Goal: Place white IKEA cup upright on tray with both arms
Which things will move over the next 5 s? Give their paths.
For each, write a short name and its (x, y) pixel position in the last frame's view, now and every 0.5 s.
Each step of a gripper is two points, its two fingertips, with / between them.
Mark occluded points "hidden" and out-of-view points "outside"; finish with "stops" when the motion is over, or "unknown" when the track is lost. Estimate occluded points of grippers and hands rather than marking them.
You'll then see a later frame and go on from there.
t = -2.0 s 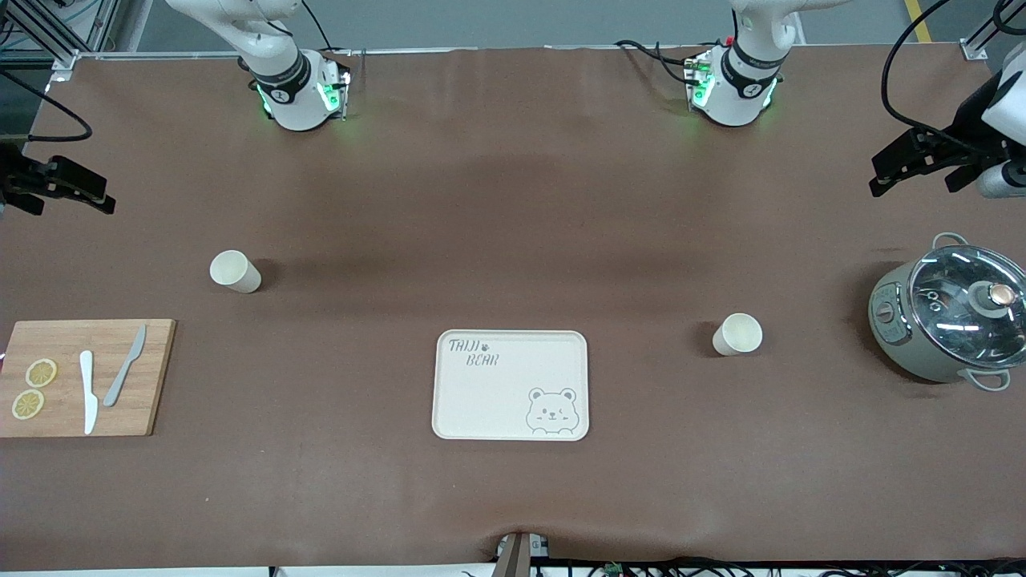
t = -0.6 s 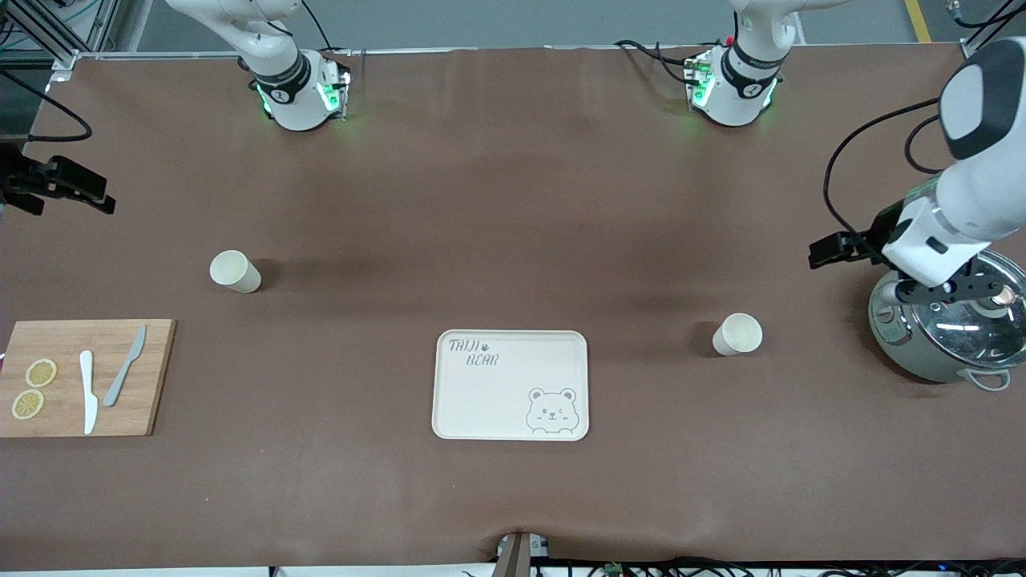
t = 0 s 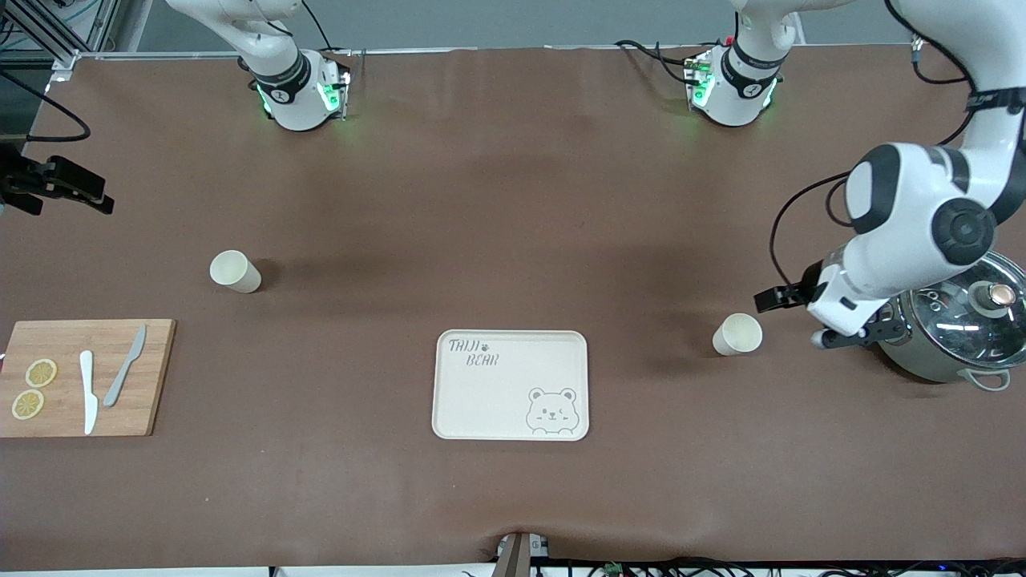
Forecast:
white cup: (737, 335) (737, 335) (737, 335) (737, 335) (736, 338) (719, 348) (676, 360) (626, 376) (584, 380) (571, 372) (567, 368)
robot's left gripper: (758, 309)/(804, 301) (731, 336)/(772, 327) (740, 339)/(779, 328) (741, 336)/(764, 329) (749, 337)/(750, 337) (737, 347)/(738, 346) (694, 360)/(695, 360) (636, 373)/(637, 373) (590, 379)/(591, 378) (571, 365)/(572, 365) (579, 363)/(580, 363)
robot's right gripper: (41, 207)/(107, 206) (40, 207)/(106, 206) (38, 207)/(104, 207) (38, 207)/(104, 207) (39, 208)/(105, 207) (55, 219)/(118, 218) (83, 244)/(139, 245) (111, 266)/(162, 268) (121, 292)/(165, 297) (153, 287)/(194, 290) (169, 270)/(208, 271)

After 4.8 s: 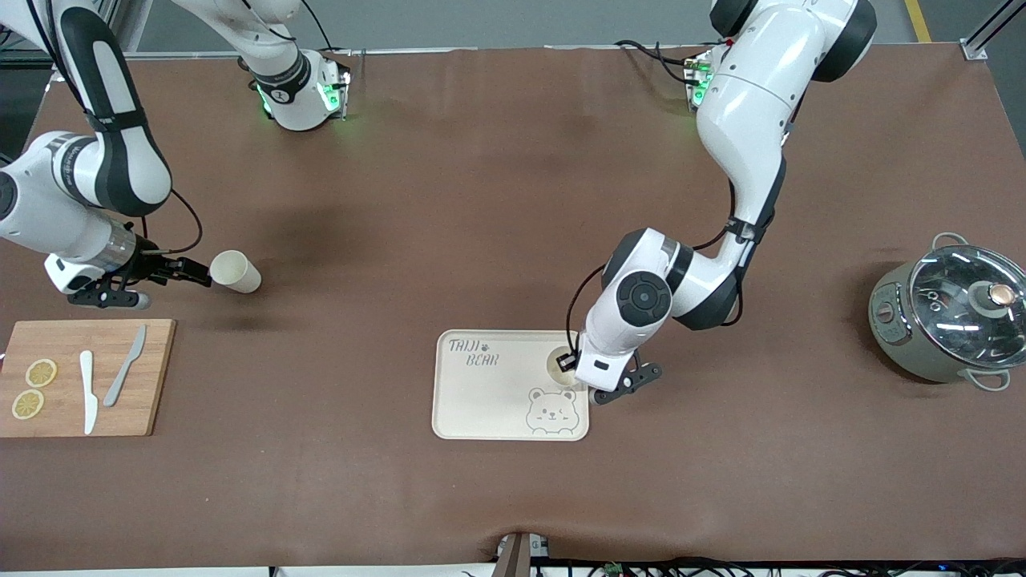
white cup: (236, 271) (236, 271) (234, 268) (243, 271) (252, 275) (283, 286) (343, 308) (404, 329) (436, 346) (449, 351) (457, 347)
robot's left gripper: (577, 363)/(578, 362) (580, 364)/(581, 363) (579, 365)/(581, 364) (564, 378)/(585, 368) (600, 401)/(641, 377) (743, 382)/(789, 355) (863, 330)/(918, 309) (875, 285)/(935, 266) (868, 254)/(930, 241) (877, 235)/(942, 223) (881, 233)/(947, 221)
robot's right gripper: (164, 280)/(205, 281) (189, 264)/(220, 265) (210, 260)/(217, 261) (217, 254)/(218, 254) (222, 262)/(223, 262) (241, 278)/(242, 278) (293, 313)/(294, 313) (388, 316)/(388, 317) (423, 331)/(423, 332) (443, 333)/(444, 334) (452, 327)/(454, 332)

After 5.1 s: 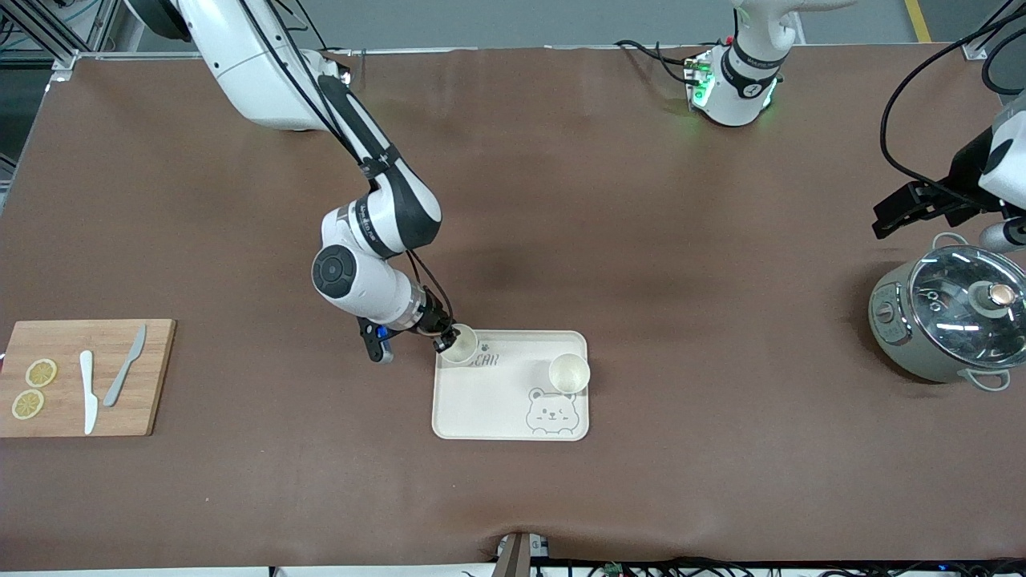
robot's left gripper: (879, 233)/(945, 222) (876, 229)/(944, 219) (896, 193)/(968, 188) (890, 179)/(961, 174) (888, 179)/(959, 175) (875, 178)/(945, 175) (862, 177)/(932, 176) stops
robot's right gripper: (451, 325)/(455, 334) (437, 318)/(451, 354) (402, 299)/(420, 343) (321, 304)/(340, 352) (206, 263)/(243, 300) (92, 232)/(148, 242) (54, 187)/(117, 188) stops

